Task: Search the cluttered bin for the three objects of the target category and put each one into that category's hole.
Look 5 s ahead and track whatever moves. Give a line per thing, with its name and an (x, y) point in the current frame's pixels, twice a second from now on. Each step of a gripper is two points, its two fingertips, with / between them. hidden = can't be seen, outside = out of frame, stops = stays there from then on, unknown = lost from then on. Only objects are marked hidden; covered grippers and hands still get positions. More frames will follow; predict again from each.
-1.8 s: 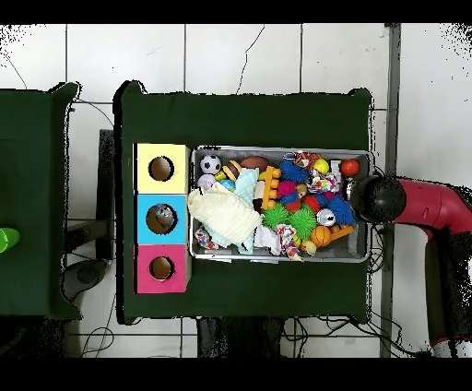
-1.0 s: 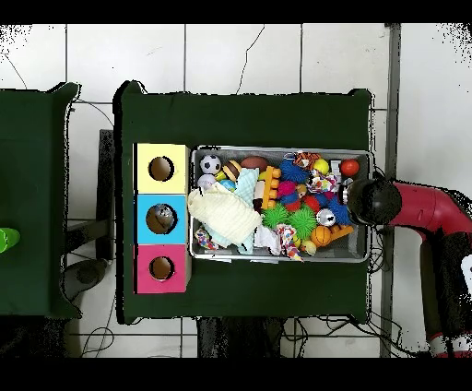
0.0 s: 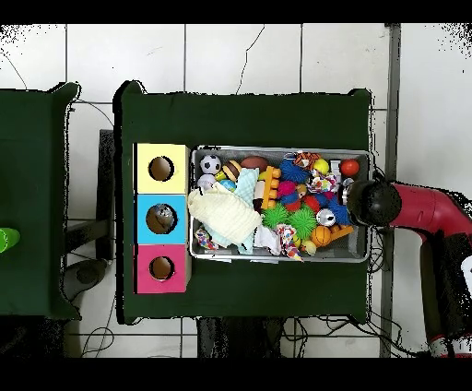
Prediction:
robot gripper: (341, 187)/(342, 210) (341, 193)/(343, 214) (344, 192)/(346, 213) (340, 194)/(342, 215) (334, 195)/(336, 217) (335, 192)/(337, 213) (340, 187)/(341, 208) (340, 186)/(342, 206) (342, 183)/(344, 204) (342, 181)/(344, 201) (342, 178)/(343, 199)

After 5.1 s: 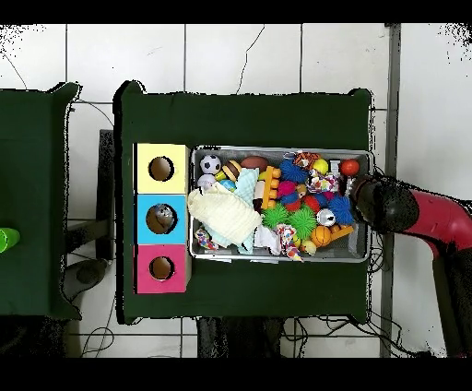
robot gripper: (341, 178)/(343, 198) (338, 176)/(339, 197) (335, 177)/(336, 198) (331, 178)/(333, 198) (332, 176)/(333, 197) (336, 175)/(337, 196) (333, 176)/(335, 197) (334, 182)/(336, 203) (335, 182)/(336, 203) (335, 186)/(336, 206) (337, 190)/(338, 207)

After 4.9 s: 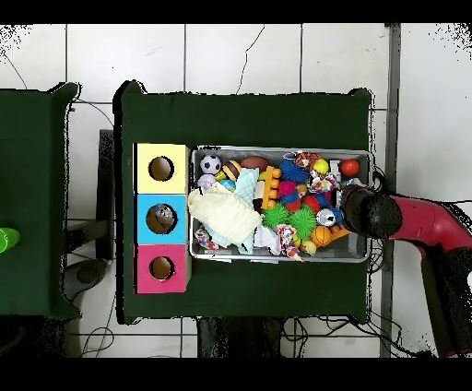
robot gripper: (336, 190)/(338, 208) (339, 193)/(341, 203) (345, 195)/(345, 202) (360, 200)/(361, 205) (365, 201)/(366, 206) (360, 199)/(361, 209) (356, 196)/(357, 212) (351, 194)/(352, 214) (344, 192)/(346, 211) (339, 190)/(341, 210) (339, 190)/(340, 209)

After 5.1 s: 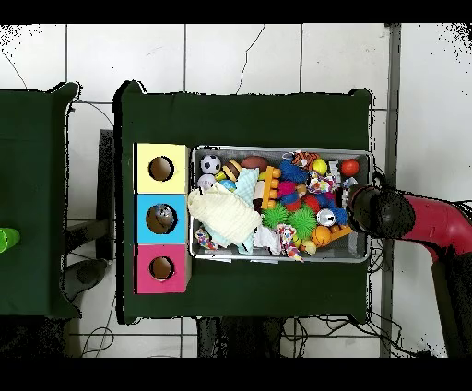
robot gripper: (339, 190)/(340, 209) (339, 190)/(341, 207) (342, 192)/(343, 202) (350, 192)/(351, 199) (351, 193)/(352, 198) (352, 189)/(353, 196) (353, 179)/(354, 192) (348, 170)/(349, 187) (341, 164)/(342, 184) (340, 164)/(342, 184) (332, 170)/(334, 191)

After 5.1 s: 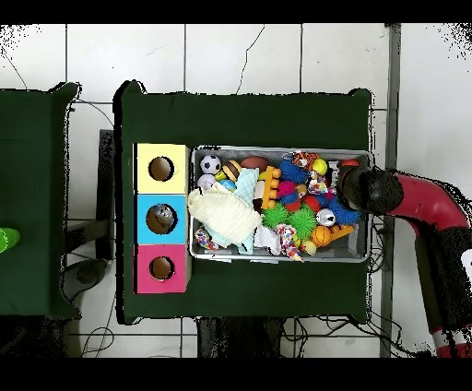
polka-dot crumpled wrapper: (322, 184) (320, 193) stops
robot gripper: (330, 172)/(332, 193) (327, 195)/(330, 215) (329, 193)/(333, 213) (342, 184)/(347, 204) (354, 167)/(363, 183) (350, 160)/(359, 177) (338, 160)/(342, 180) (331, 168)/(334, 186) (336, 177)/(341, 190) (342, 190)/(348, 197) (343, 208)/(348, 214)

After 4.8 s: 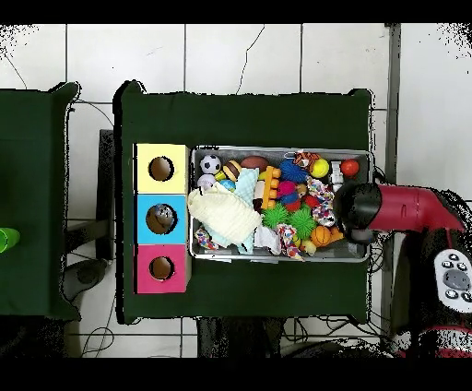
light blue crumpled wrapper: hidden (350, 196) (352, 196) (355, 198) (356, 198) hidden hidden (358, 208) (358, 215) stops
robot gripper: (346, 203)/(351, 208) (338, 217)/(343, 222) (339, 200)/(342, 207) (350, 180)/(350, 190) (344, 174)/(345, 190) (335, 175)/(337, 193) (334, 176)/(337, 196) (335, 181)/(340, 199) (335, 173)/(340, 191) (339, 171)/(343, 190) (344, 172)/(348, 191)

